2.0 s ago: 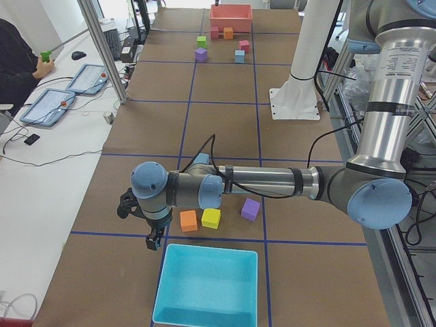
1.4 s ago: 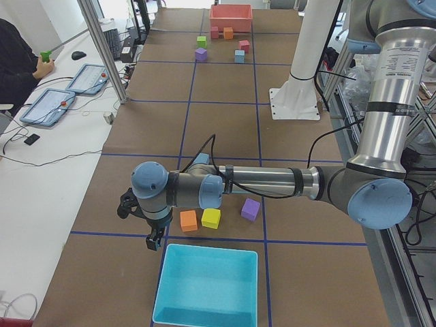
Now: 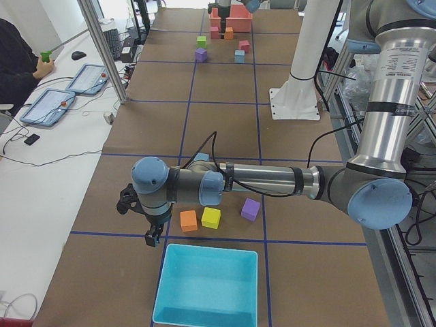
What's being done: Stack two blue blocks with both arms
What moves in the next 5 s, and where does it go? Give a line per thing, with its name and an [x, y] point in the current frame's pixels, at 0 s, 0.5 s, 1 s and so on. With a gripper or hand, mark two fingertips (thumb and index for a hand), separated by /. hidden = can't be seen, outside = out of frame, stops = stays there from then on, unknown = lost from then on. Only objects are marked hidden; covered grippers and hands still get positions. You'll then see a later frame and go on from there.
robot's right gripper: [222, 38]/[222, 33] [231, 50]/[231, 43] [237, 52]/[236, 44] [239, 55]/[239, 47] [239, 55]/[238, 47] [239, 57]/[238, 49] [238, 59]/[237, 51] [239, 61]/[238, 53] [239, 62]/[238, 55] stops

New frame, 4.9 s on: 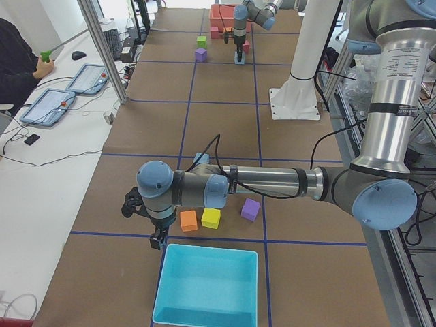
light blue block: [239, 58] [229, 62] [219, 67] [214, 75] [210, 84] [208, 90] [207, 94] [206, 98] stops
robot's left gripper: [162, 243]/[172, 218] [162, 243]/[172, 218] [162, 243]/[172, 218] [162, 243]/[172, 218] [163, 243]/[173, 218] [163, 244]/[173, 218] [163, 244]/[173, 218] [163, 244]/[173, 218] [163, 243]/[173, 218] [163, 242]/[172, 217] [159, 224]/[167, 199]
robot's right gripper: [238, 61]/[238, 57] [227, 65]/[227, 60] [214, 73]/[214, 68] [207, 84]/[207, 78] [207, 92]/[206, 85] [205, 98]/[205, 92] [205, 101]/[205, 95] [205, 101]/[206, 95] [204, 101]/[205, 93] [192, 88]/[194, 79] [177, 42]/[177, 36]

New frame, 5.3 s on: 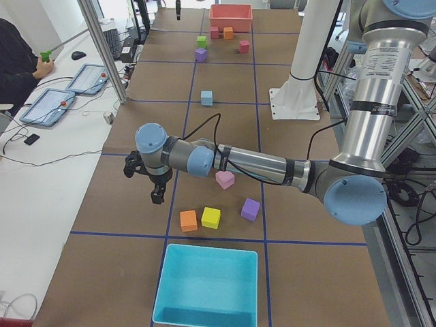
light blue block: hidden hidden [201, 162] [201, 162] [201, 162] [201, 162] [201, 162] [201, 162] [201, 162] [201, 162] [202, 138]
smartphone: hidden hidden hidden hidden hidden hidden hidden hidden [9, 76] [19, 61] [25, 57]
hand on the left: [41, 57]/[52, 61] [41, 57]/[52, 61] [40, 57]/[52, 61] [39, 58]/[49, 61] [37, 58]/[47, 61] [34, 59]/[42, 63] [23, 65]/[30, 69] [12, 70]/[18, 75] [4, 73]/[10, 79] [10, 63]/[21, 67] [18, 59]/[27, 63]
robot's left gripper: [163, 194]/[170, 174] [175, 173]/[181, 155] [182, 162]/[187, 145] [189, 161]/[193, 145] [193, 164]/[196, 149] [196, 167]/[200, 152] [199, 167]/[202, 152] [200, 169]/[204, 154] [200, 169]/[203, 157] [200, 167]/[202, 157] [199, 157]/[202, 147]
robot's right gripper: [180, 14]/[180, 9] outside outside stops

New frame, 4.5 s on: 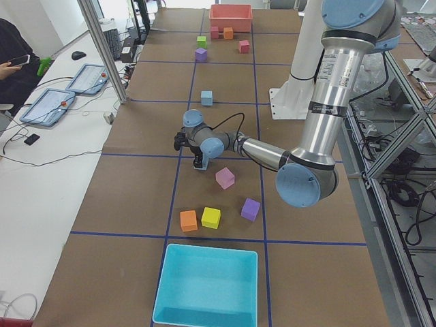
light blue block: [201, 162] [202, 138] [203, 114] [203, 98] [204, 90] [204, 85] [203, 89] [204, 89] stops
smartphone: [18, 61] [25, 57] [32, 53] stops
hand on the left: [10, 63]/[21, 67] [17, 59]/[27, 63] [25, 55]/[32, 59] [29, 52]/[35, 57] stops
robot's left gripper: [200, 167]/[202, 157] [199, 157]/[202, 147] [198, 119]/[200, 110] [205, 100]/[206, 92] [204, 91]/[205, 84] [202, 92]/[204, 85] [202, 96]/[204, 89] [205, 96]/[206, 89] [206, 96]/[208, 89] [207, 96]/[208, 89] [206, 95]/[208, 85]

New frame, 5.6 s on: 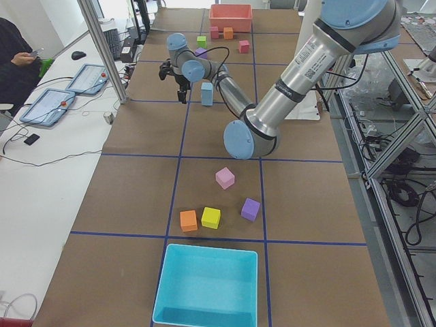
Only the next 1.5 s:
robot's left gripper: [184, 104]/[188, 91] [161, 145]/[170, 128] [154, 194]/[165, 173] [155, 210]/[166, 188]

